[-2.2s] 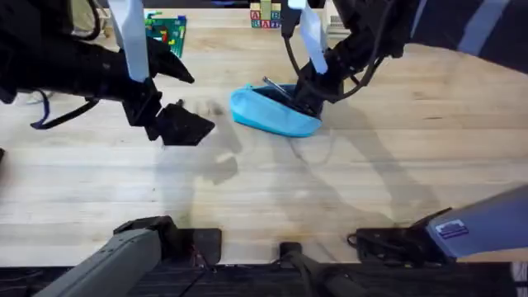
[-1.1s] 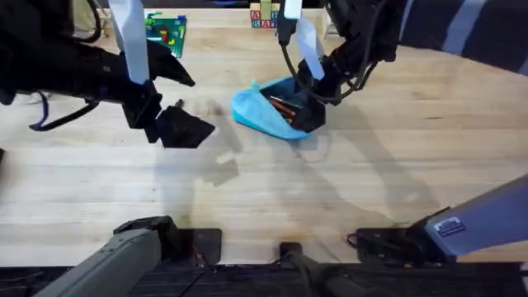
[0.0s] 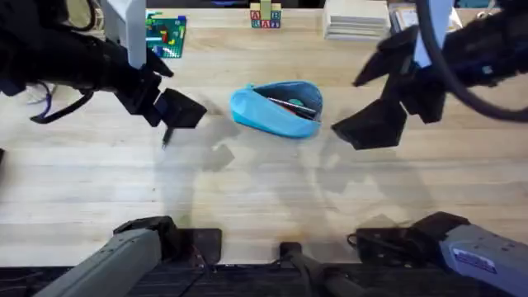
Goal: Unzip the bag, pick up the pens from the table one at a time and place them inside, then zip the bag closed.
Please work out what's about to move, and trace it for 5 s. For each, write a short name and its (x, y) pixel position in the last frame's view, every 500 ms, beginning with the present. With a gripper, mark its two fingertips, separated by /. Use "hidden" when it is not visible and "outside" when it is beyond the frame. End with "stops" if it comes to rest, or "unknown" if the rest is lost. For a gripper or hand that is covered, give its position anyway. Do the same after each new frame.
black pen with blue end: (172, 123) (172, 123) (172, 123) (172, 123) (172, 123) (169, 122) (166, 119) (165, 96) (186, 58) (239, 41) (276, 36)
robot's left gripper: (174, 74)/(204, 105) (151, 77)/(191, 94) (152, 102)/(188, 110) (158, 118)/(191, 125) (158, 116)/(189, 123) (164, 117)/(187, 122) (172, 118)/(172, 118) (169, 91)/(169, 91) (179, 43)/(179, 43) (231, 23)/(231, 23) (287, 31)/(287, 31)
robot's right gripper: (332, 123)/(353, 82) (385, 150)/(420, 105) (389, 160)/(423, 115) stops

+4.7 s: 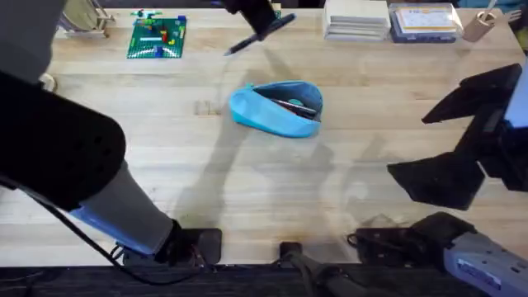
black pen with blue end: (261, 35) (286, 36) (289, 42) (291, 55) (292, 69) (293, 82) (288, 92) (285, 98) stops
robot's left gripper: (267, 31)/(267, 31) (292, 33)/(292, 33) (294, 40)/(294, 40) (291, 63)/(291, 64) (299, 68)/(299, 68) (304, 77)/(304, 77) (296, 93)/(296, 93) (292, 93)/(292, 95) (287, 84)/(296, 109) (287, 68)/(301, 93) (282, 41)/(304, 73)

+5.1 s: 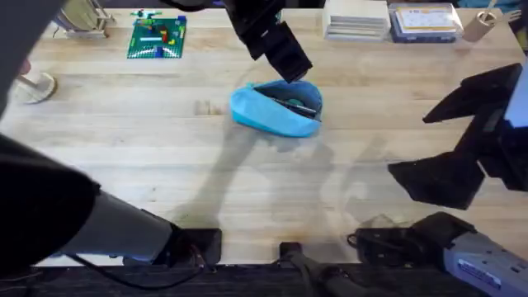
robot's left gripper: (282, 37)/(304, 71) (241, 50)/(267, 79) (195, 62)/(220, 88) (194, 62)/(218, 88) (191, 64)/(214, 89) (163, 61)/(185, 86) (165, 62)/(183, 87) (169, 68)/(185, 90) stops
robot's right gripper: (390, 161)/(424, 117) (390, 161)/(424, 117) (390, 161)/(424, 117) (390, 160)/(424, 116) (388, 155)/(424, 114) (366, 119)/(410, 93) (346, 80)/(394, 71) (319, 53)/(371, 42) (273, 43)/(326, 35) (251, 35)/(306, 31) (249, 27)/(304, 24)

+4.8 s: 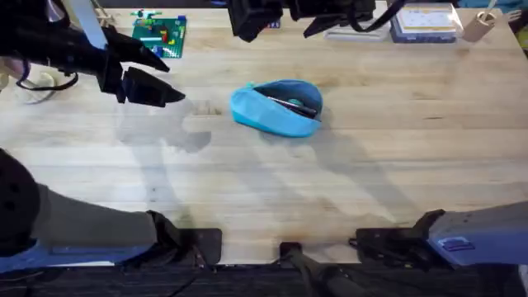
robot's right gripper: (250, 32)/(304, 28) (236, 27)/(292, 22) (233, 40)/(285, 36) (232, 58)/(279, 53) (233, 63)/(277, 57) (233, 67)/(277, 61) (231, 72)/(272, 66) (231, 75)/(271, 69) (233, 80)/(272, 74) (239, 83)/(275, 79) (237, 88)/(268, 85)

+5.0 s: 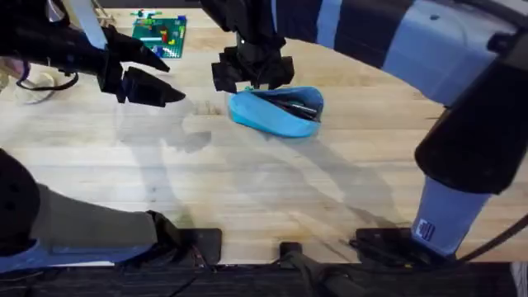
robot's left gripper: (169, 67)/(185, 89) (169, 67)/(185, 89) (169, 67)/(185, 89) (169, 68)/(185, 89) (169, 68)/(185, 89) (169, 67)/(185, 89) (187, 77)/(199, 106) (215, 70)/(225, 106) (225, 81)/(233, 110) (234, 82)/(240, 111) (239, 79)/(244, 109)
robot's right gripper: (237, 88)/(268, 85) (241, 88)/(259, 86) (248, 88)/(253, 88) (250, 87)/(250, 87) (247, 82)/(247, 82) (245, 78)/(245, 78) stops

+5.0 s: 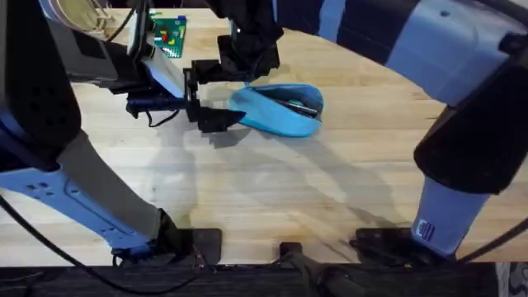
blue zippered pencil bag: (276, 110) (276, 110) (278, 111) (278, 111) (279, 110) (289, 109) (326, 105) stops
silver pen: (292, 105) (292, 105) (293, 105) (293, 105) (293, 105) (302, 105) (333, 104) stops
black pen with blue end: (285, 101) (285, 101) (286, 101) (287, 101) (287, 101) (297, 101) (331, 100) stops
robot's left gripper: (239, 79)/(244, 109) (239, 78)/(244, 108) (241, 91)/(241, 94) (241, 92)/(241, 92) (242, 93)/(242, 93) (245, 94)/(245, 94) (241, 92)/(241, 93) (241, 92)/(241, 92) (241, 92)/(241, 92) (240, 88)/(242, 96) (238, 77)/(244, 107)
robot's right gripper: (247, 75)/(247, 75) (247, 75)/(247, 75) (248, 76)/(248, 76) (253, 80)/(253, 80) (264, 81)/(264, 81) (274, 83)/(274, 83) (331, 63)/(331, 63) stops

